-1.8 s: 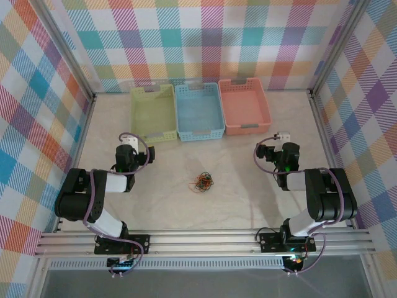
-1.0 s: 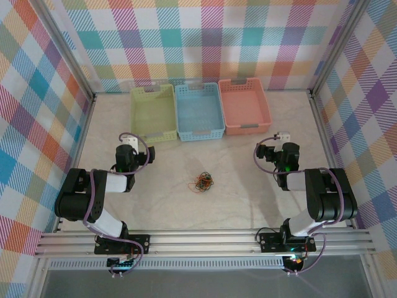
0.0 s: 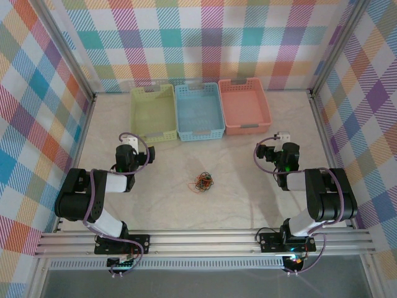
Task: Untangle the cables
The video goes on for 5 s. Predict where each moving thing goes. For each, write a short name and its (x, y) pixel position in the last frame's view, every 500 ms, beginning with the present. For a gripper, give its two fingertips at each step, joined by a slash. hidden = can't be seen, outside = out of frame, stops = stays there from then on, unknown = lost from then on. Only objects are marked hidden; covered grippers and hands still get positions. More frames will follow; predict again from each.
orange cable: (200, 184) (200, 184) (200, 184) (200, 184) (200, 184) (200, 184) (200, 184) (199, 183) (201, 179) (204, 175) (206, 172)
tangled green and black cable bundle: (205, 181) (205, 181) (205, 181) (205, 181) (205, 181) (205, 181) (205, 181) (204, 181) (205, 178) (207, 174) (209, 173)
robot's left gripper: (129, 148)/(149, 147) (123, 141)/(145, 139) (135, 135)/(151, 125) (163, 157)/(178, 150) (164, 160)/(179, 153) (165, 160)/(180, 154) (166, 160)/(181, 154) (166, 161)/(181, 154) (170, 163)/(185, 157) (181, 168)/(193, 163) (184, 170)/(194, 166)
robot's right gripper: (261, 143)/(282, 143) (264, 138)/(286, 138) (250, 126)/(266, 124) (214, 155)/(223, 153) (204, 168)/(209, 162) (204, 174)/(206, 169) (201, 176)/(204, 171) (202, 175)/(203, 173) (204, 173)/(204, 173) (209, 166)/(209, 166) (211, 166)/(211, 166)

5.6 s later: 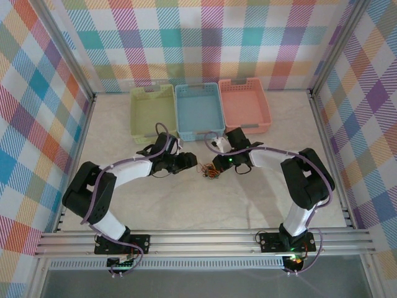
robot's left gripper: (188, 167)/(197, 163) (194, 173)/(201, 169) (197, 172)/(202, 168) (198, 170)/(200, 169) (196, 161)/(196, 161) (193, 159)/(193, 159) (199, 159)/(199, 159) (202, 163)/(202, 163) (205, 166)/(205, 166) (209, 168)/(209, 168) (206, 168)/(206, 168)
robot's right gripper: (214, 164)/(215, 164) (214, 164)/(214, 164) (214, 164)/(215, 164) (214, 164)/(215, 164) (214, 164)/(215, 164) (215, 163)/(218, 161) (208, 162)/(213, 157) (205, 163)/(208, 158) (204, 164)/(207, 159) (204, 162)/(208, 157) (208, 160)/(213, 156)

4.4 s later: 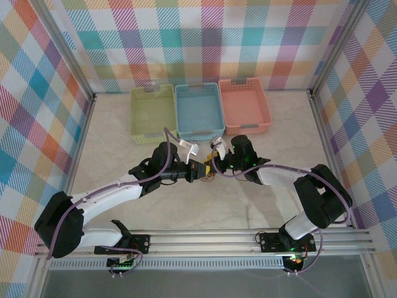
orange cable: (208, 171) (208, 170) (208, 169) (205, 167) (200, 165) (194, 163) (205, 168) (209, 169) stops
tangled green and black cable bundle: (208, 171) (211, 169) (213, 168) (214, 167) (216, 166) (218, 164) (226, 164) stops
robot's left gripper: (209, 169)/(209, 169) (208, 167)/(208, 167) (199, 167)/(199, 167) (189, 163)/(189, 164) (179, 160)/(179, 160) (165, 156)/(165, 156) (153, 153)/(153, 153) (160, 153)/(160, 153) (193, 153)/(205, 155) (203, 155)/(213, 154) (205, 156)/(215, 155)
robot's right gripper: (203, 162)/(207, 158) (208, 161)/(213, 157) (209, 160)/(215, 156) (209, 159)/(215, 156) (210, 159)/(216, 156) (212, 158)/(218, 155) (217, 156)/(226, 153) (223, 156)/(232, 153) stops

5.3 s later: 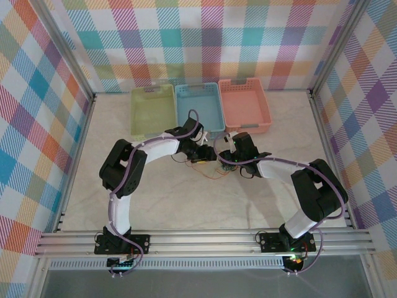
orange cable: (209, 168) (208, 170) (206, 173) (197, 173) (199, 176) (201, 180) (204, 185) (205, 177) (202, 172) (198, 164) (195, 159)
tangled green and black cable bundle: (229, 164) (229, 164) (228, 164) (203, 172) (205, 172) (207, 173) (212, 174) stops
robot's left gripper: (206, 160)/(215, 159) (213, 161)/(215, 161) (211, 164)/(211, 164) (207, 160)/(207, 160) (203, 162)/(203, 162) (205, 162)/(206, 162) (213, 168)/(213, 168) (212, 164)/(212, 164) (207, 162)/(207, 162) (190, 150)/(190, 150) (183, 141)/(184, 141)
robot's right gripper: (222, 156)/(231, 153) (222, 156)/(231, 153) (222, 156)/(230, 153) (221, 156)/(229, 153) (213, 159)/(220, 154) (203, 170)/(207, 161) (203, 165)/(209, 156) (208, 162)/(215, 154) (211, 160)/(218, 154) (209, 160)/(215, 153) (198, 176)/(201, 165)

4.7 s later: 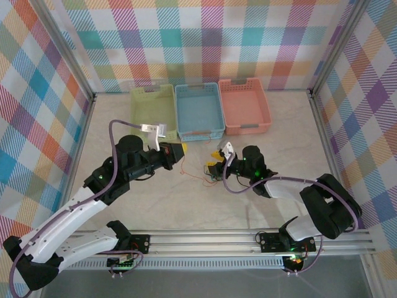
orange cable: (196, 161) (195, 158) (193, 154) (193, 150) (186, 149) (175, 151) (167, 156) (174, 166) (179, 168) (184, 171) (187, 172)
tangled green and black cable bundle: (213, 173) (213, 173) (213, 174) (213, 173) (215, 169) (218, 164) (220, 163) stops
robot's left gripper: (186, 145)/(186, 145) (184, 140)/(184, 140) (180, 139)/(180, 139) (181, 139)/(181, 139) (172, 143)/(173, 143) (157, 149)/(157, 149) (136, 153)/(136, 153) (146, 169)/(146, 169) (155, 175)/(172, 174) (194, 159)/(209, 160) (200, 156)/(211, 157)
robot's right gripper: (206, 163)/(211, 155) (198, 178)/(200, 167) (198, 181)/(200, 168) (197, 171)/(201, 161) (209, 159)/(212, 156) (217, 155)/(221, 153) (221, 154)/(223, 153) (221, 154)/(222, 153) stops

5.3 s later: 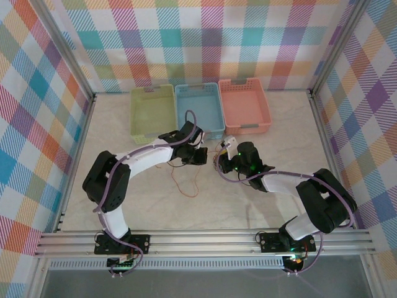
orange cable: (187, 172) (190, 169) (186, 171) (182, 174) (179, 176) (181, 179) (180, 179) (181, 180) (181, 180) (179, 177) hidden
tangled green and black cable bundle: (221, 162) (216, 160) (214, 160) (212, 159) stops
robot's left gripper: (204, 160)/(204, 160) (192, 159)/(193, 159) (186, 159)/(186, 159) (180, 153)/(180, 153) (172, 170)/(172, 170) (172, 176)/(176, 175) (171, 179)/(180, 176) (167, 177)/(180, 174) (168, 180)/(177, 178) (173, 174)/(173, 174) (164, 113)/(164, 113)

